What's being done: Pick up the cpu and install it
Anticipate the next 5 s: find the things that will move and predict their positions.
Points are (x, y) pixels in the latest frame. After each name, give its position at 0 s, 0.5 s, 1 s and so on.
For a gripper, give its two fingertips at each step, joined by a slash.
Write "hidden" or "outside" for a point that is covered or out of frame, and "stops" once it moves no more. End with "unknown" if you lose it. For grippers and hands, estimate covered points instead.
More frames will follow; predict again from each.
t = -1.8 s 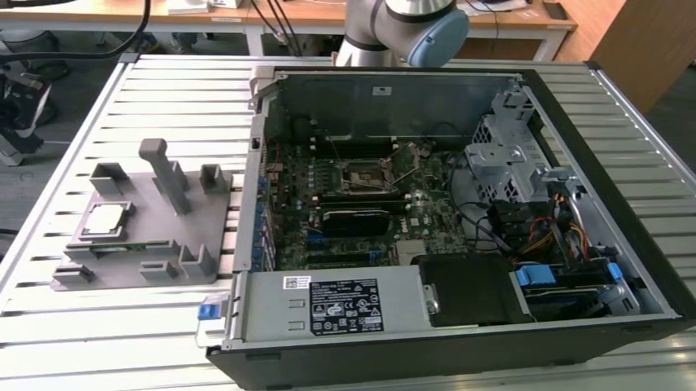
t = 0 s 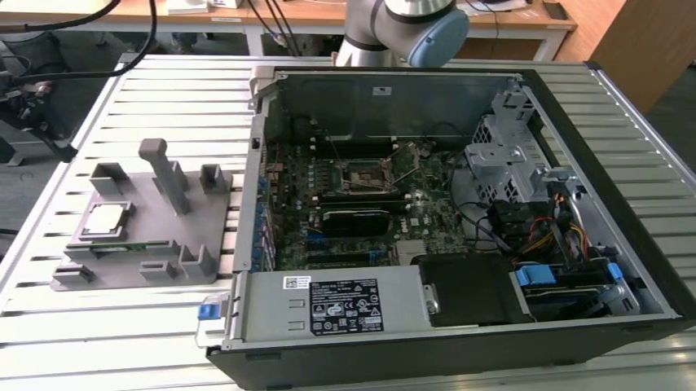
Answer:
gripper: (70, 166)/(18, 166) (76, 170)/(19, 171) (79, 172)/(21, 175) (80, 175)/(23, 178) (82, 177)/(26, 180) (87, 181)/(31, 184) (92, 184)/(37, 187) (96, 188)/(42, 191) (99, 191)/(46, 194) (102, 195)/(49, 198) (103, 197)/(51, 200)

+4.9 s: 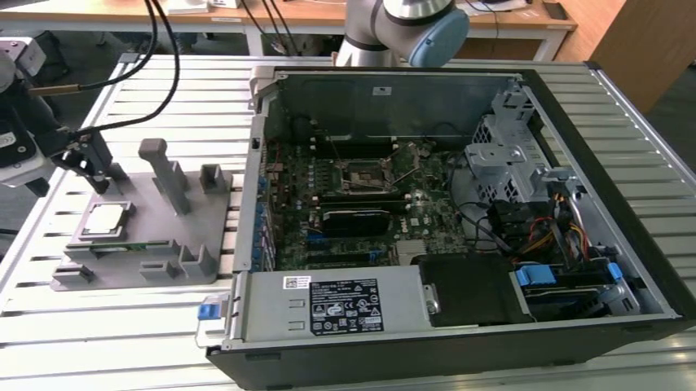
gripper: (103, 196)/(50, 200) (105, 199)/(53, 202) (106, 201)/(54, 204) (108, 202)/(57, 206) (111, 203)/(60, 207) (112, 204)/(61, 208) (113, 206)/(62, 209) (114, 207)/(64, 211) (115, 209)/(66, 213) (117, 212)/(68, 215) (119, 214)/(71, 217)

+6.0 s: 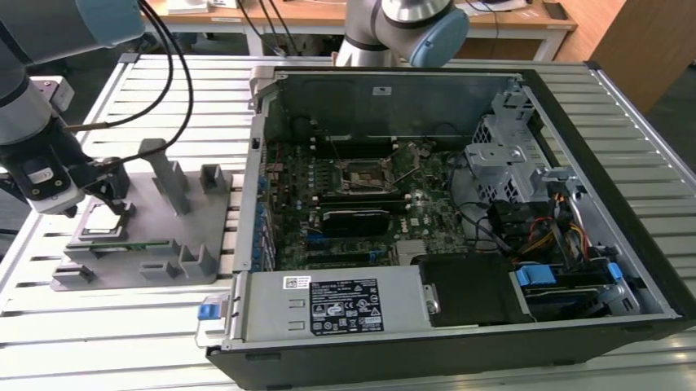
gripper: (119, 217)/(77, 220) (121, 218)/(79, 221) (122, 219)/(80, 222) (123, 220)/(82, 223) stops

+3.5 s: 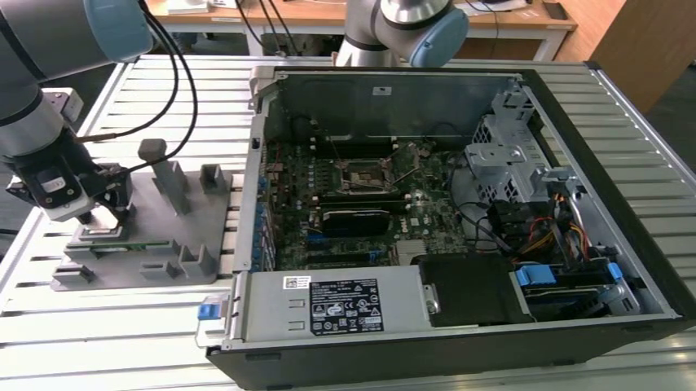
square silver CPU: (104, 218) (104, 218) (103, 218) (102, 217) (101, 216) (98, 213) stops
gripper: (121, 224)/(90, 226) (121, 224)/(90, 226) (123, 223)/(87, 225) (122, 223)/(85, 225) (120, 224)/(89, 226) (118, 222)/(88, 224) (115, 217)/(84, 219) (112, 213)/(80, 215) (110, 211)/(78, 213) (111, 212)/(79, 214) (114, 216)/(82, 218)

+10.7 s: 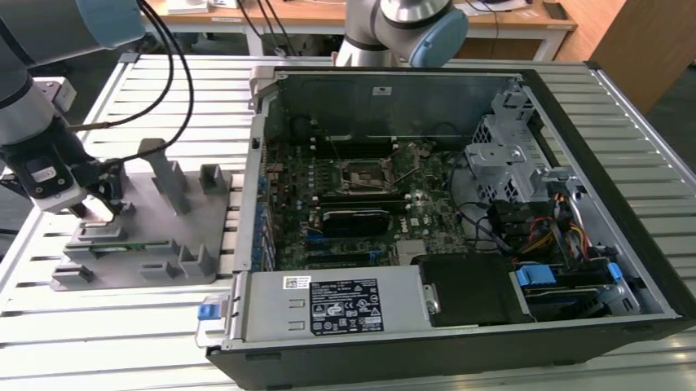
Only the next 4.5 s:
square silver CPU: (97, 212) (91, 205) (85, 198) (78, 190) (75, 186) (71, 182) (70, 180) (66, 178) (64, 175) (62, 173)
gripper: (116, 217)/(84, 219) (111, 210)/(79, 213) (106, 203)/(73, 206) (100, 196)/(66, 198) (94, 187)/(58, 190) (93, 187)/(58, 189) (92, 187)/(56, 189) (90, 184)/(54, 186) (88, 181)/(52, 183) (85, 177)/(48, 179)

